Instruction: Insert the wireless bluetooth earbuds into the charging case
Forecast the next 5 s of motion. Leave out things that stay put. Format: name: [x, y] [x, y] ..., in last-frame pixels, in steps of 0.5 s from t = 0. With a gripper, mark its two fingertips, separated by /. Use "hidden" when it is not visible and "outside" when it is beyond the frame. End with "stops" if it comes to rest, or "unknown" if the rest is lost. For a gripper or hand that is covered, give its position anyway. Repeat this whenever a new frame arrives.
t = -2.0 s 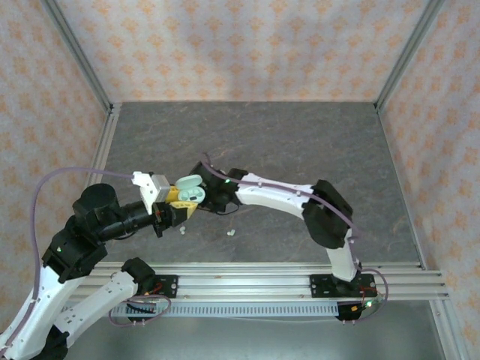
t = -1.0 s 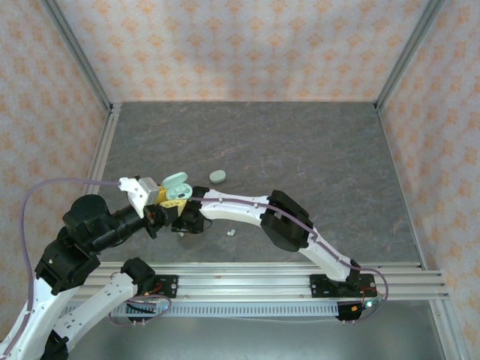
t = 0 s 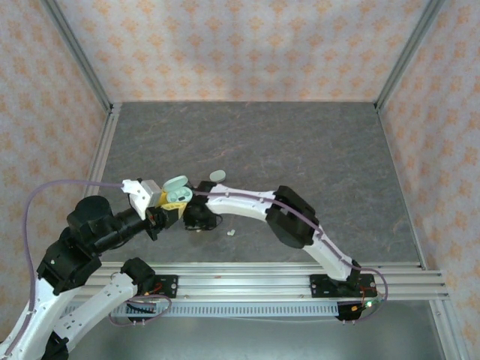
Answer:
mint green charging case: [178, 190] [194, 189] [204, 186] [206, 184] [206, 185] stops
mint green earbud: [198, 229] [239, 214] [256, 211] [260, 214] [259, 214] hidden [258, 211] stops
robot's left gripper: [177, 193]/[184, 201] [191, 192]/[197, 200] [204, 187]/[210, 194] [205, 187]/[210, 194] [205, 187]/[210, 194] stops
robot's right gripper: [196, 228]/[200, 228] [234, 200]/[238, 201] [255, 210]/[262, 212] [252, 204]/[261, 207] [257, 215]/[264, 218] [253, 215]/[261, 219] [252, 209]/[260, 213] [253, 206]/[262, 208] [254, 203]/[262, 206] [254, 204]/[263, 207] [256, 208]/[263, 211]

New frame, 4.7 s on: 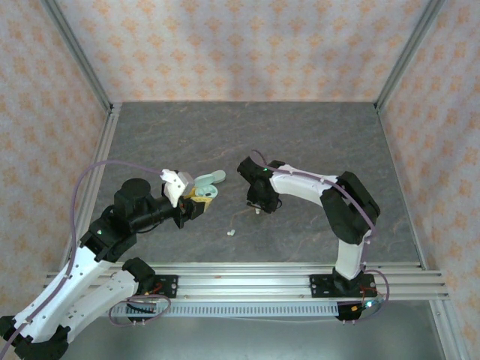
mint green earbud: [257, 211] [257, 207] [257, 203] [257, 199] [235, 190] [213, 182] [202, 190] stops
robot's right gripper: [255, 206]/[264, 209] [255, 208]/[263, 211] [256, 206]/[260, 207] [256, 195]/[259, 196] [241, 184]/[243, 184] [217, 180]/[219, 180] [207, 188]/[208, 188] [207, 191]/[210, 190] [205, 191]/[212, 189] [218, 179]/[226, 178] [253, 185]/[261, 187]

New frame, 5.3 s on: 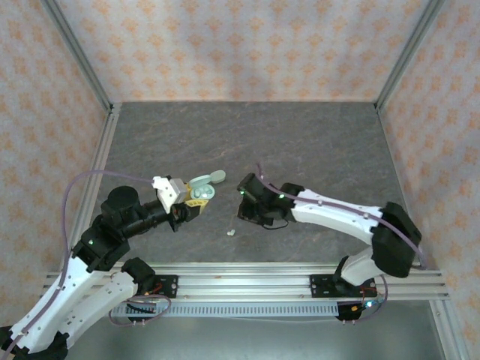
mint green earbud: [231, 232] [231, 232] [231, 232] [231, 232] hidden [233, 191] [225, 191] [216, 192] [213, 192] hidden hidden
robot's right gripper: [243, 213]/[249, 216] [232, 227]/[238, 230] [231, 229]/[237, 231] [231, 232]/[237, 235] [234, 228]/[237, 228] [238, 189]/[240, 188] [231, 188]/[231, 187] [220, 188]/[221, 187] [220, 189]/[220, 189] [216, 186]/[217, 186] [214, 192]/[219, 186]

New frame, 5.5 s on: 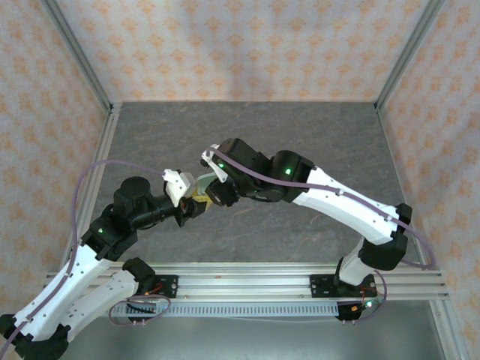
mint green charging case: [207, 186] [214, 181] [219, 178] [222, 176] [223, 173] [223, 170] [223, 170] [246, 164] [258, 173] [264, 175] [266, 176]
mint green earbud: [203, 191] [210, 187] [214, 184] hidden hidden hidden hidden hidden hidden hidden hidden
robot's left gripper: [206, 188]/[211, 196] [209, 186]/[214, 194] [220, 178]/[224, 186] [220, 176]/[225, 183] [222, 173]/[226, 180] [224, 170]/[228, 177] [222, 165]/[230, 178] [203, 166]/[218, 187] [190, 175]/[208, 193] [191, 181]/[209, 198] [194, 179]/[212, 196]
robot's right gripper: [211, 191]/[219, 184] [235, 156]/[247, 152] [231, 151]/[245, 152] [231, 161]/[244, 163] [237, 159]/[248, 166] [223, 163]/[229, 169] [224, 163]/[227, 167] [249, 153]/[252, 158] [259, 175]/[263, 180] [267, 170]/[271, 174] [267, 171]/[274, 177]

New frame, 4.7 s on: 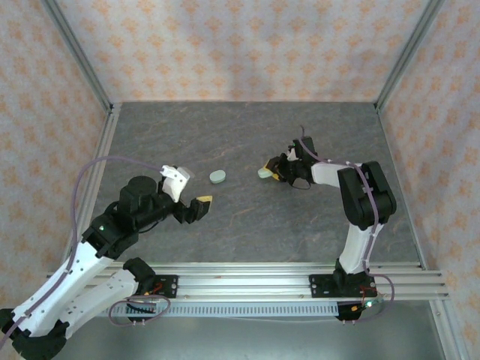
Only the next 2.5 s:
robot's left gripper: [192, 180]/[211, 197] [193, 178]/[212, 195] [160, 155]/[190, 167] [147, 166]/[175, 166] [138, 180]/[166, 177] [146, 171]/[172, 169]
robot's right gripper: [266, 168]/[270, 172] [270, 167]/[279, 174] [302, 146]/[328, 152] [324, 175]/[352, 179] [336, 168]/[362, 178] [333, 160]/[358, 170]

